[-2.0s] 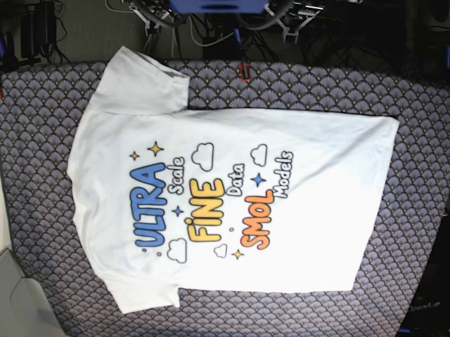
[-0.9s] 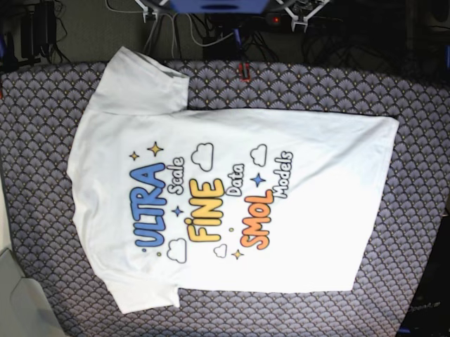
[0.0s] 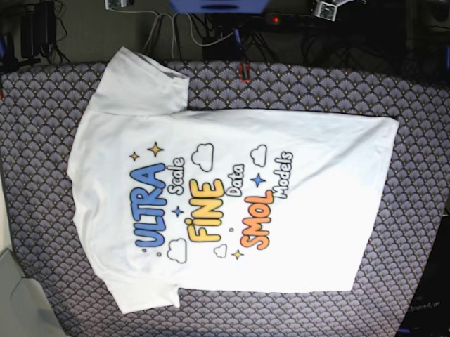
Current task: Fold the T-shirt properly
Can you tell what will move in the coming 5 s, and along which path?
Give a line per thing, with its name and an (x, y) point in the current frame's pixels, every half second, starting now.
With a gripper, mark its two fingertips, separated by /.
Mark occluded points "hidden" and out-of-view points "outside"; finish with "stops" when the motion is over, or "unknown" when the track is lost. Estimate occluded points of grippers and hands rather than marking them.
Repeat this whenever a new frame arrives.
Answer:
robot's left gripper: (311, 14)/(311, 14) (349, 55)/(341, 53) (372, 82)/(351, 83) (371, 95)/(351, 97) (379, 119)/(358, 121) (376, 111)/(357, 113) (377, 116)/(357, 118) (378, 120)/(358, 122) (378, 120)/(358, 122) (380, 122)/(362, 125) (410, 129)/(393, 135)
robot's right gripper: (131, 2)/(130, 2) (86, 42)/(82, 42) (94, 75)/(81, 79) (87, 84)/(75, 86) (91, 90)/(79, 92) (101, 79)/(89, 80) (120, 70)/(108, 72) (120, 71)/(108, 73) (120, 74)/(112, 76) (116, 76)/(114, 76) (116, 76)/(115, 76)

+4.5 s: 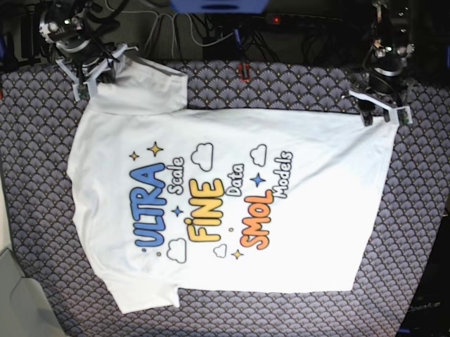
white printed T-shirt: (220, 194) (220, 194) (220, 194) (220, 199) (219, 203) (218, 211) (217, 224) (216, 228) stops
robot's left gripper: (380, 122)/(362, 125) (410, 129)/(393, 135) (403, 121)/(387, 127) (389, 132)/(387, 132) (390, 143)/(389, 143) (386, 172)/(385, 172) (387, 219)/(387, 219) (383, 228)/(382, 229) (368, 238)/(367, 238) (373, 232)/(372, 232) (373, 229)/(372, 229)
robot's right gripper: (116, 76)/(114, 76) (116, 76)/(115, 76) (115, 76)/(113, 76) (115, 76)/(114, 76) (98, 96)/(96, 96) (82, 140)/(80, 140) (80, 186)/(79, 186) (99, 207)/(98, 208) (107, 228)/(106, 228) stops

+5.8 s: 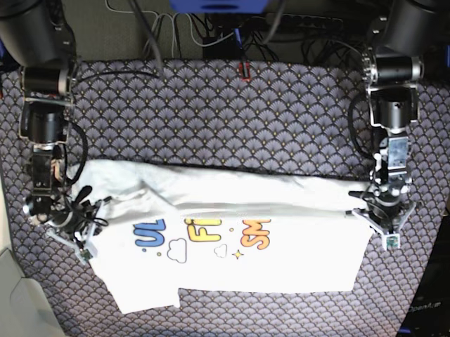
white printed T-shirt: (217, 230) (218, 231) (219, 231) (219, 231) (219, 231) (219, 231) (219, 231) (220, 231) (222, 220) (224, 203) (225, 185)
robot's left gripper: (378, 232)/(377, 232) (389, 234)/(366, 237) (389, 212)/(362, 215) (385, 202)/(358, 206) (385, 195)/(358, 199) (372, 194)/(364, 195) (369, 195)/(367, 195) (369, 194)/(367, 194) (369, 191)/(367, 191) (369, 170)/(367, 170) (391, 145)/(389, 145)
robot's right gripper: (100, 228)/(99, 229) (104, 227)/(98, 230) (94, 210)/(81, 216) (93, 194)/(81, 202) (86, 189)/(73, 196) (86, 180)/(73, 186) (82, 172)/(69, 178) (87, 163)/(74, 168) (81, 165)/(80, 165) (76, 149)/(74, 150) (71, 120)/(69, 121)

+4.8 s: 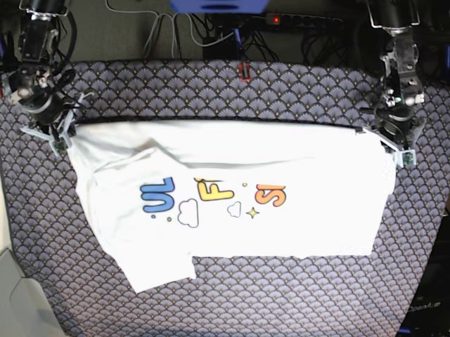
white printed T-shirt: (226, 192) (223, 175) (221, 166) (221, 162) stops
robot's left gripper: (389, 151)/(387, 152) (390, 131)/(388, 132) (384, 119)/(382, 119) (382, 110)/(380, 110) (383, 111)/(381, 111) (393, 110)/(376, 112) (410, 107)/(385, 111) (439, 147)/(415, 157) (409, 215)/(384, 224) (397, 232)/(372, 238) (397, 230)/(372, 236)
robot's right gripper: (73, 134)/(71, 134) (70, 106)/(68, 107) (61, 103)/(59, 104) (64, 96)/(62, 96) (68, 89)/(66, 90) (64, 82)/(46, 87) (53, 87)/(34, 93) (41, 141)/(23, 146) (87, 203)/(70, 212) (105, 221)/(89, 227) (111, 210)/(96, 215)

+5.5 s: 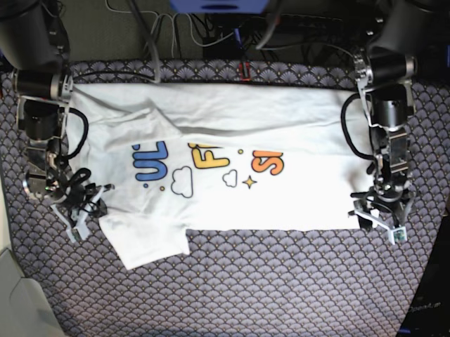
white printed T-shirt: (221, 161) (221, 161) (221, 160) (221, 156) (221, 145) (221, 135) (221, 128) (221, 126) stops
robot's left gripper: (392, 223)/(368, 230) (385, 216)/(362, 223) (372, 217)/(371, 218) (374, 211)/(374, 211) (378, 205)/(378, 205) (388, 185)/(388, 185) (387, 165)/(386, 165) (394, 154)/(394, 154) (399, 146)/(388, 149) (402, 141)/(385, 144) (404, 138)/(387, 141)
robot's right gripper: (106, 212)/(105, 212) (106, 212)/(105, 212) (106, 212)/(104, 212) (104, 208)/(103, 209) (87, 192)/(86, 193) (85, 159)/(83, 160) (78, 141)/(77, 141) (81, 120)/(79, 121) (85, 111)/(75, 116) (70, 111)/(52, 120) (81, 158)/(61, 169)

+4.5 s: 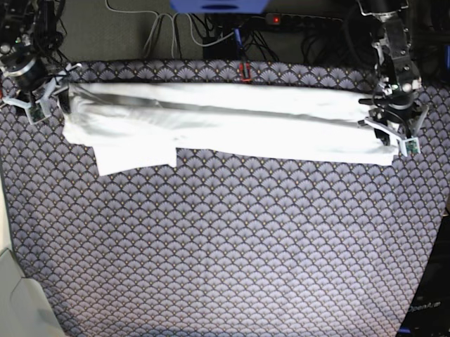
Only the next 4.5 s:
robot's left gripper: (402, 141)/(385, 144) (404, 138)/(387, 141) (407, 136)/(383, 141) (407, 137)/(382, 141) (406, 137)/(382, 141) (406, 136)/(382, 141) (406, 136)/(382, 141) (408, 136)/(383, 141) (408, 137)/(384, 142) (412, 139)/(388, 143)
robot's right gripper: (70, 111)/(52, 120) (81, 158)/(61, 169) (103, 164)/(85, 173) (109, 163)/(91, 171) (118, 161)/(100, 171) (116, 165)/(109, 168) (108, 153)/(106, 154) (91, 137)/(89, 138) (91, 116)/(89, 117) (96, 115)/(94, 116)

